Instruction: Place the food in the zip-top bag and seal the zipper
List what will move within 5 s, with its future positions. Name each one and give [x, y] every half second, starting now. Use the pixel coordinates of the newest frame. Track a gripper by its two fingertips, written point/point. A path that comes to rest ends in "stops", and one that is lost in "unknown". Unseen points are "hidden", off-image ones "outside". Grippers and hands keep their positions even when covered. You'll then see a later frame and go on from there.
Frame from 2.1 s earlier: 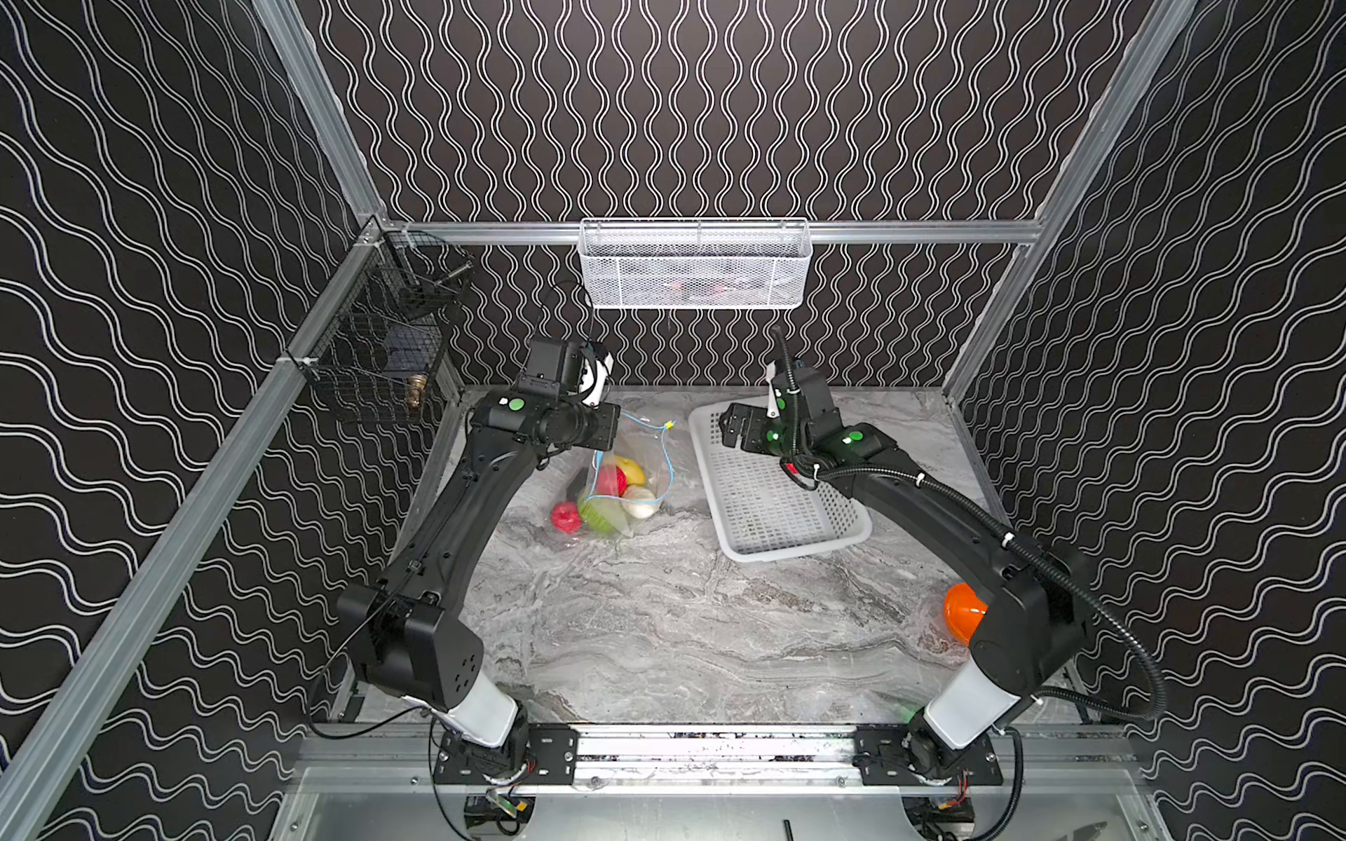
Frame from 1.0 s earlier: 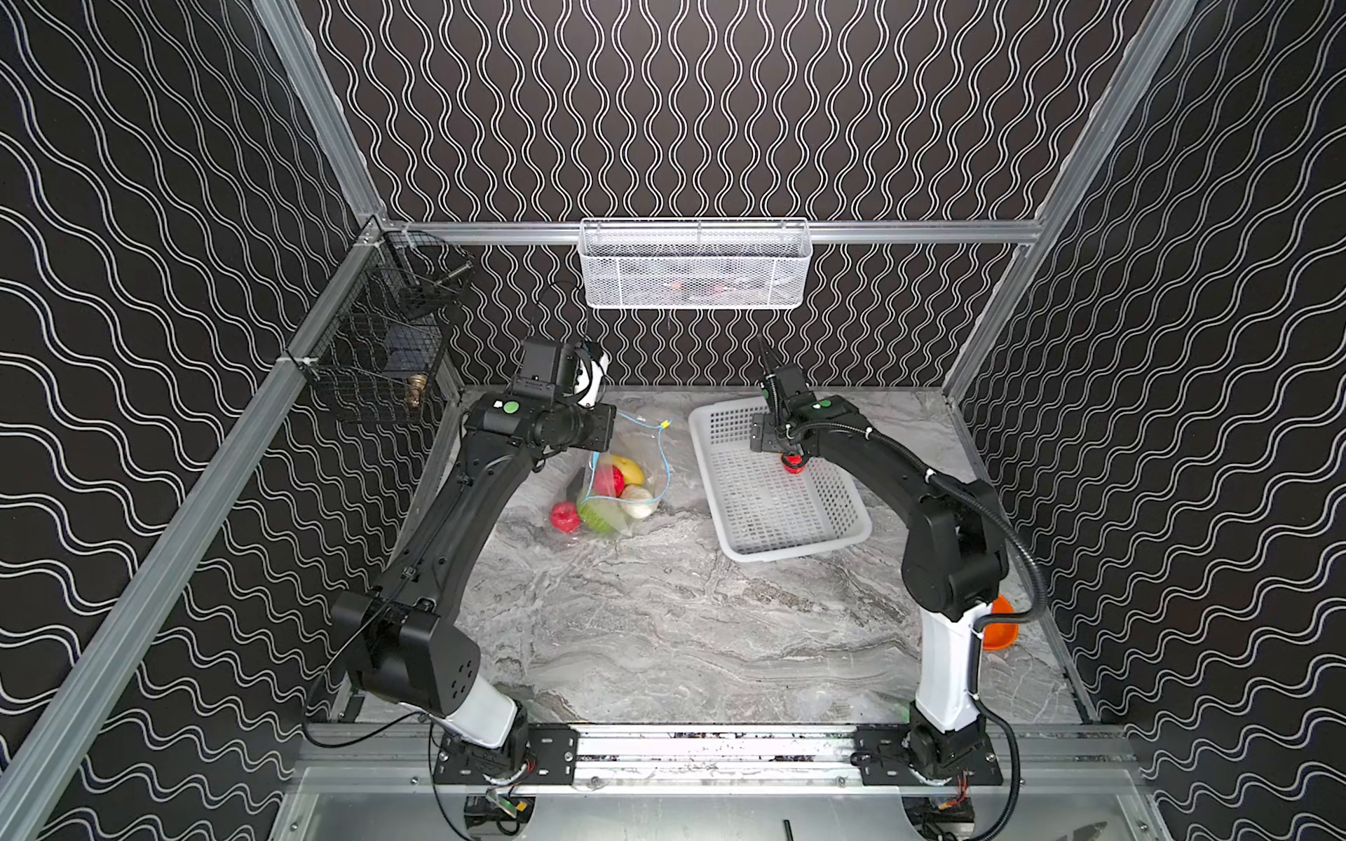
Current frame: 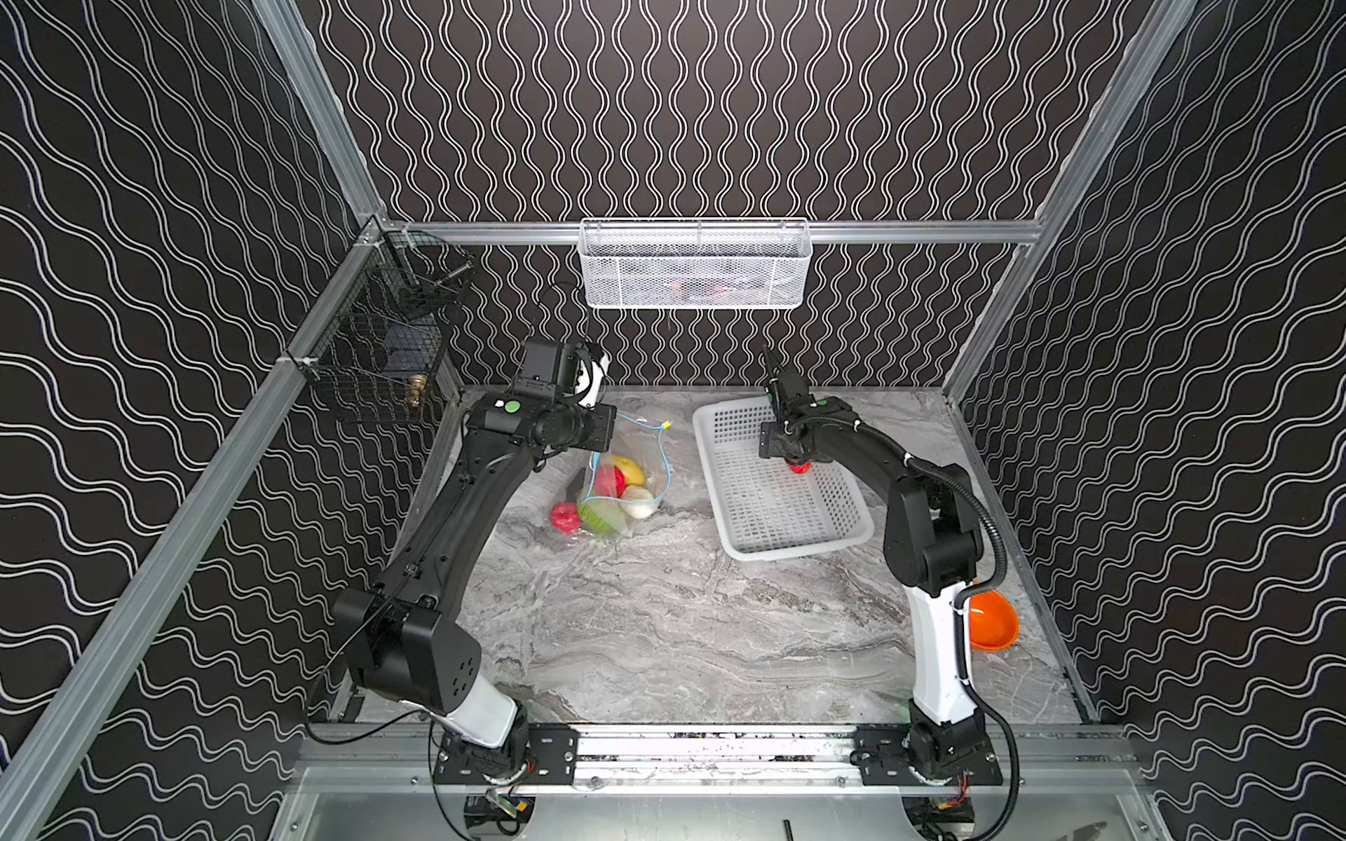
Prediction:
red and yellow mango: [799, 463] [798, 462] [790, 459] [791, 456] [793, 452] [795, 442] [780, 439] [759, 435] [712, 431] [665, 427] [625, 437]
right gripper: [772, 458]/[803, 452] [774, 460]/[805, 456] [776, 460]/[802, 456] [780, 458]/[803, 453] [784, 454]/[804, 450] [789, 446]/[801, 431] [776, 442]/[791, 427] [757, 435]/[772, 423] [709, 434]/[722, 420] [662, 434]/[671, 417] [620, 446]/[627, 429]

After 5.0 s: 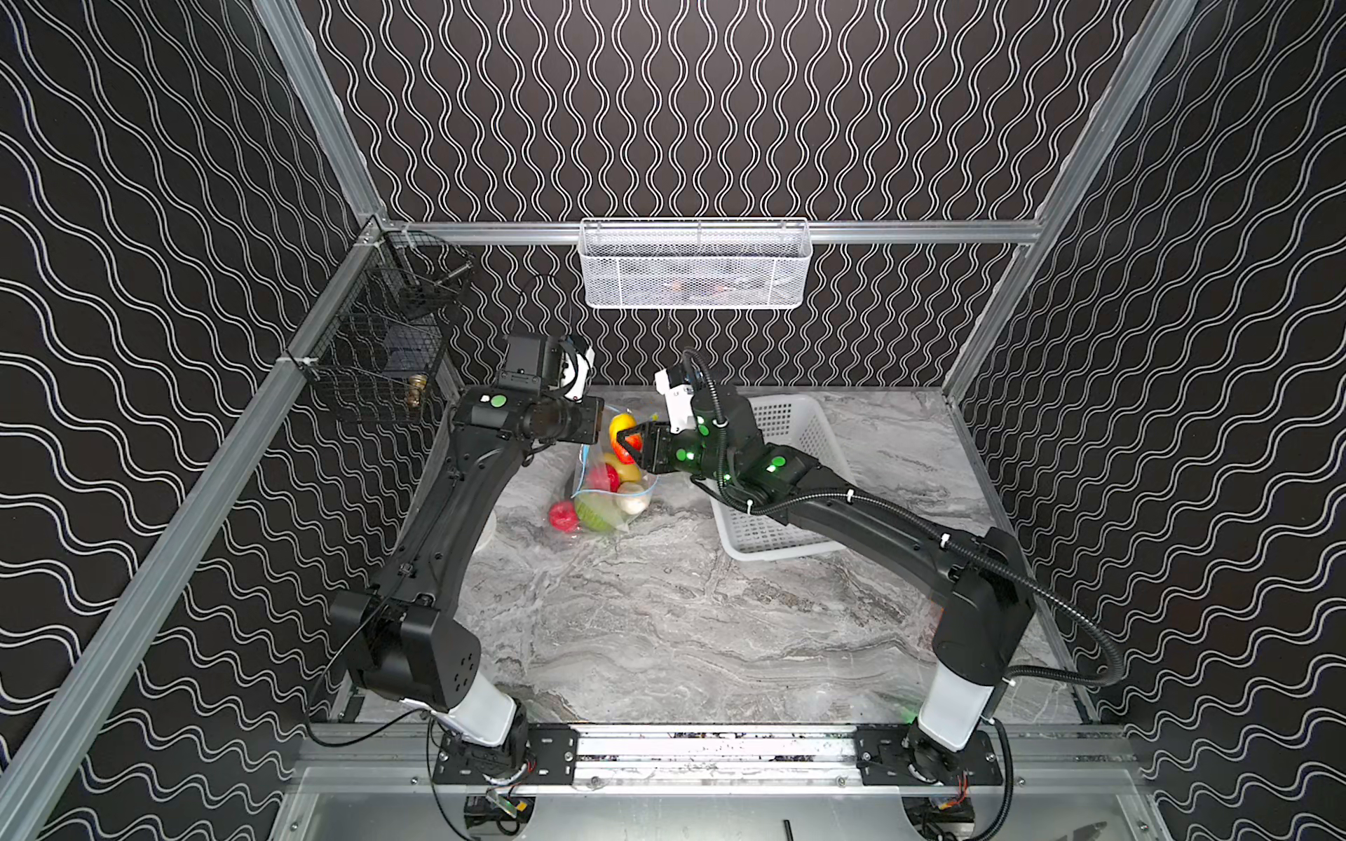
clear zip-top bag with blue zipper: [608, 475] [608, 475] [608, 475] [608, 475] [608, 475] [608, 475] [610, 475] [617, 480] [630, 487] stops
red and yellow mango: [625, 437] [618, 446] [623, 429] [629, 448] [635, 457] [629, 469] [629, 467] [639, 472] [653, 480] [661, 485] [663, 487]
white radish: [633, 498] [633, 498] [633, 498] [633, 498] [633, 498] [633, 498] [633, 498] [640, 505] [650, 513] [660, 517] [664, 517]
red peach: [602, 477] [602, 477] [602, 477] [602, 477] [602, 477] [599, 477] [599, 479] [612, 481] [624, 483] stops
left gripper: [585, 444]/[589, 444] [585, 444]/[589, 444] [585, 444]/[589, 444] [585, 444]/[589, 444] [583, 444]/[587, 444] [583, 444]/[587, 444] [585, 444]/[589, 444] [597, 454]/[601, 454] [625, 466]/[629, 466] [649, 474]/[654, 474] [657, 475]/[661, 475]
right gripper: [620, 446]/[627, 429] [612, 452]/[618, 435] [614, 435]/[620, 420] [620, 454]/[627, 437] [629, 463]/[636, 445] [648, 479]/[635, 452] [663, 467]/[648, 437] [685, 439]/[674, 413] [705, 436]/[696, 415] [732, 447]/[722, 426] [735, 458]/[722, 435]

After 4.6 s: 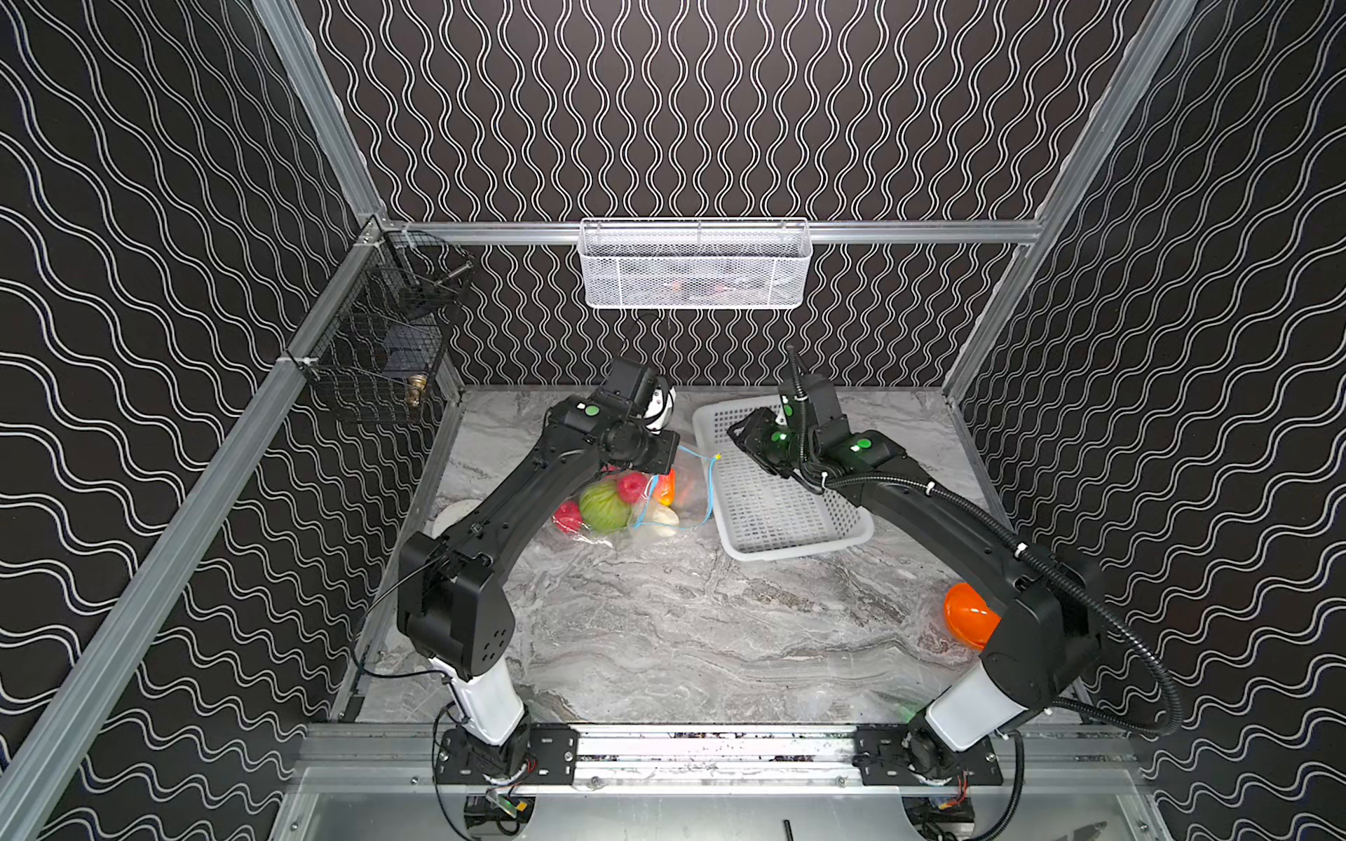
clear zip-top bag with blue zipper: [639, 490] [640, 490] [642, 490] [642, 490] [643, 490] [644, 490] [644, 490] [644, 489] [644, 478] [647, 462] [649, 456]
red and yellow mango: [663, 486] [664, 487] [665, 488] [667, 488] [668, 488] [669, 488] [670, 488] [670, 482] [664, 470] [662, 454] [655, 450]
small red apple: [568, 517] [569, 517] [570, 517] [572, 518] [574, 519] [574, 519] [574, 519] [578, 521] [589, 524] [607, 521] [613, 517]
green cabbage: [604, 505] [606, 506] [608, 507] [610, 507] [611, 507] [612, 507] [612, 507] [615, 507] [621, 503] [632, 494] [635, 489]
white radish: [663, 517] [665, 517] [667, 517] [667, 517] [668, 516] [669, 515] [669, 517] [670, 512] [674, 499] [681, 482] [677, 473]
yellow-brown potato: hidden hidden hidden hidden hidden hidden hidden [625, 473] [626, 465] [633, 451] [636, 444]
left gripper: [654, 475]/[658, 475] [657, 475]/[662, 475] [661, 475]/[665, 475] [663, 475]/[667, 475] [664, 475]/[668, 475] [665, 475]/[669, 475] [661, 475]/[672, 475] [668, 470]/[689, 471] [642, 437]/[665, 434] [602, 414]/[624, 399] [585, 412]/[610, 388]
right gripper: [738, 450]/[728, 429] [734, 460]/[720, 437] [730, 469]/[713, 444] [726, 472]/[711, 449] [722, 463]/[712, 446] [718, 457]/[713, 445] [720, 458]/[716, 450] [713, 441]/[709, 435] [698, 418]/[694, 411] [689, 400]/[684, 394] [676, 389]/[672, 383]

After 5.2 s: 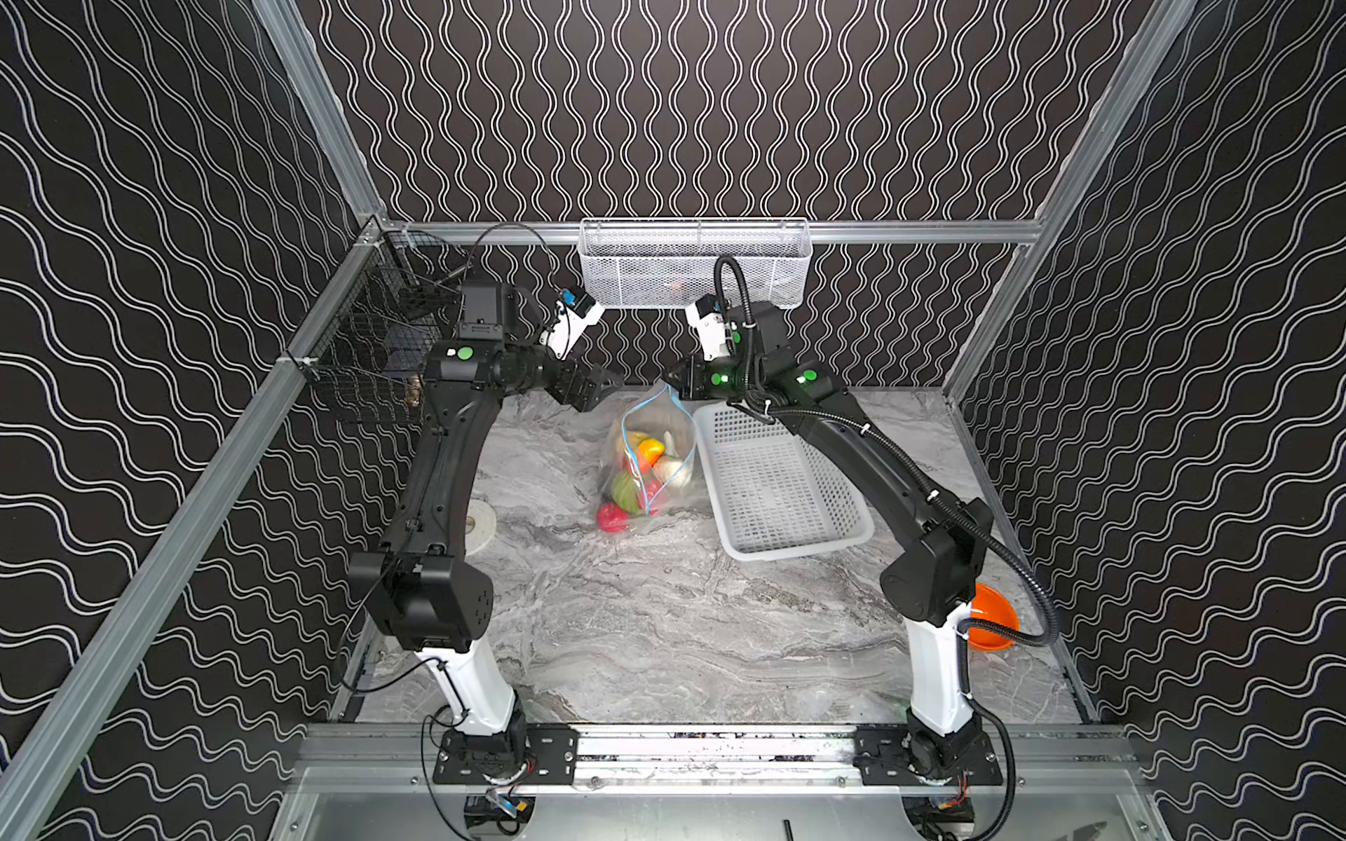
red and yellow mango: [650, 452] [641, 464] [635, 483] [634, 502] stops
small red apple: [612, 517] [628, 512] [634, 519] [629, 534] stops
yellow-brown potato: [635, 444] [619, 444] [610, 451] [609, 464] [605, 471] [596, 487] [593, 498] stops
left gripper: [581, 410]/[608, 385] [566, 422]/[601, 393] [560, 433]/[601, 403] [573, 444]/[617, 420] [590, 450]/[636, 434] [598, 446]/[637, 433] [615, 434]/[634, 427] [625, 420]/[631, 417] stops
right gripper: [669, 385]/[665, 378] [652, 381]/[645, 368] [640, 389]/[630, 373] [637, 408]/[626, 392] [636, 414]/[624, 399] [634, 418]/[620, 404] [633, 418]/[618, 406] [642, 417]/[630, 402] [643, 415]/[633, 399] [636, 414]/[625, 398] [631, 413]/[622, 399]

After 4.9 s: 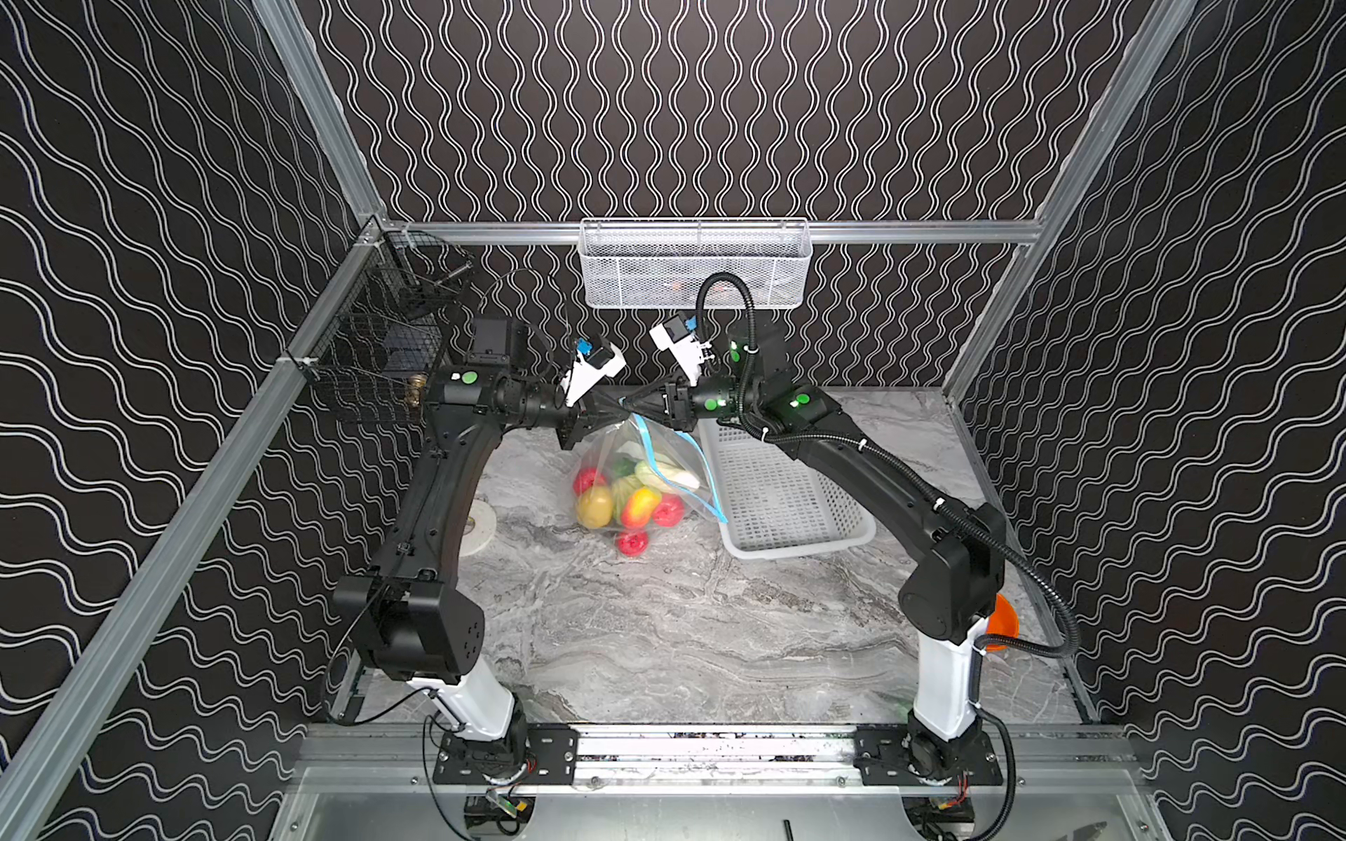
left gripper: [625, 416]/[629, 412] [627, 416]/[631, 412] [627, 416]/[631, 412] [627, 416]/[631, 412] [629, 416]/[633, 412] [631, 416]/[635, 412] [629, 413]/[633, 408] [627, 406]/[631, 402] [623, 398]/[628, 394] [620, 395]/[624, 391] [613, 392]/[617, 387]
right gripper: [631, 414]/[620, 399] [633, 410]/[627, 397] [633, 408]/[629, 397] [633, 408]/[629, 397] [635, 408]/[633, 397] [637, 408]/[635, 402] [644, 421]/[642, 415] [657, 431]/[655, 424] [669, 436]/[667, 429] [681, 442]/[679, 436] [701, 456]/[699, 450]

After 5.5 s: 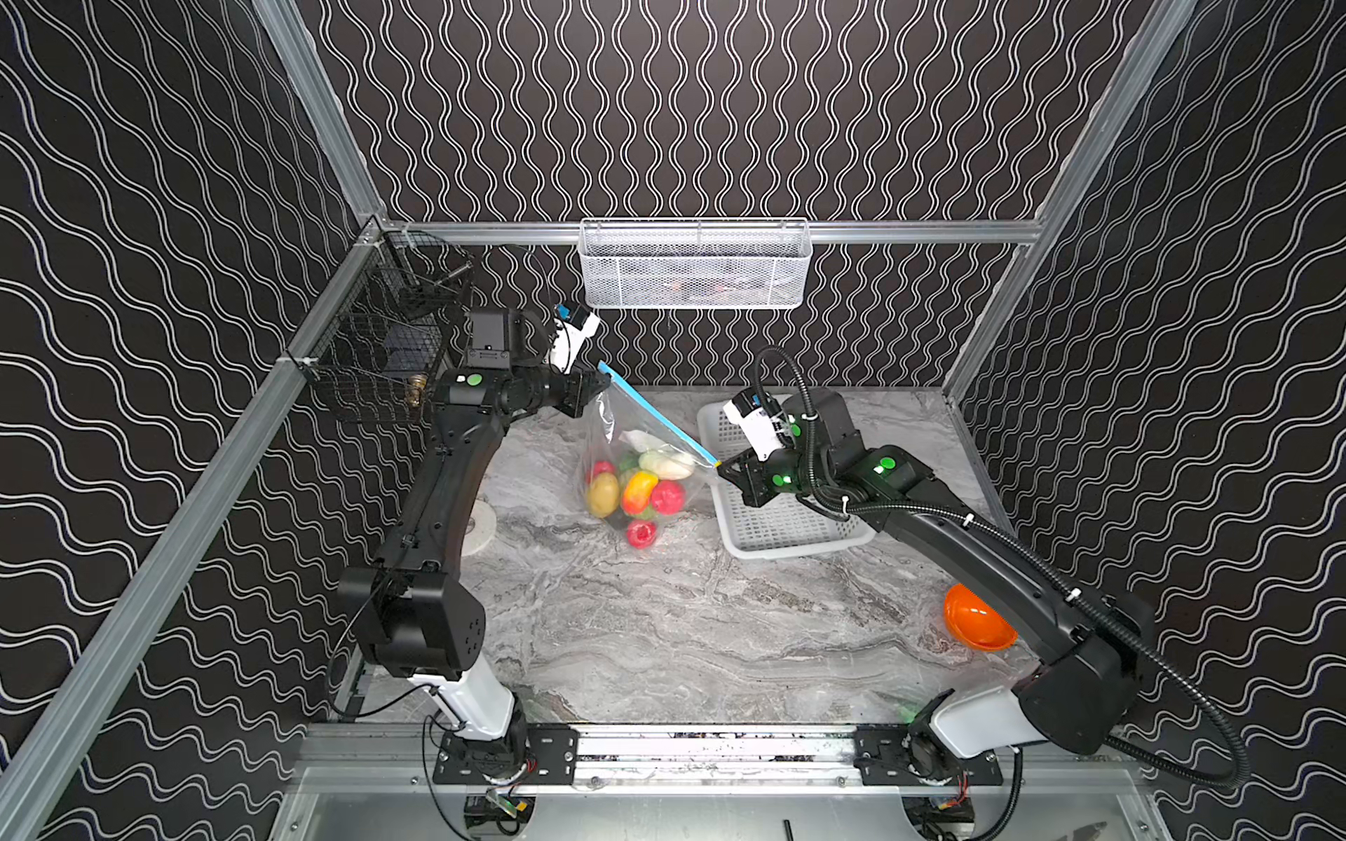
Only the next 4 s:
clear zip-top bag with blue zipper: [642, 456] [642, 449] [636, 453] [620, 501] [613, 543] [620, 534] [623, 516] [627, 498] [627, 498]
red and yellow mango: [637, 492] [639, 483] [636, 487] [620, 539] [616, 574] [616, 558] [607, 541] [597, 524] [597, 524]
small red apple: [642, 534] [645, 525] [645, 526] [632, 571] [632, 619] [639, 609] [646, 581] [654, 553] [654, 553]
green cabbage: [637, 484] [637, 477] [634, 480] [617, 523] [621, 579] [625, 571] [631, 546] [637, 521] [637, 521]
white radish: [667, 463] [668, 454] [664, 456] [651, 498] [641, 529] [641, 516] [639, 499] [637, 481] [637, 481]
red peach: [667, 496] [668, 487] [666, 490] [654, 534] [649, 564] [653, 544] [656, 520] [658, 496] [658, 496]
yellow-brown potato: [604, 494] [605, 487] [600, 491] [582, 537] [577, 585] [582, 577] [588, 551] [595, 526] [595, 526]
left gripper: [606, 383]/[610, 378] [599, 376]/[603, 371] [585, 380]/[589, 375] [567, 428]/[571, 424] [562, 469]/[566, 465] [571, 464]/[575, 458] [582, 448]/[586, 439] [593, 433]/[597, 420] [591, 416]/[595, 393]
right gripper: [719, 471]/[717, 465] [721, 457]/[719, 451] [717, 445]/[715, 438] [698, 481]/[696, 474] [679, 486]/[677, 478] [677, 460]/[674, 451] [666, 447]/[663, 436] [656, 433]/[652, 420] [660, 412]/[646, 389]

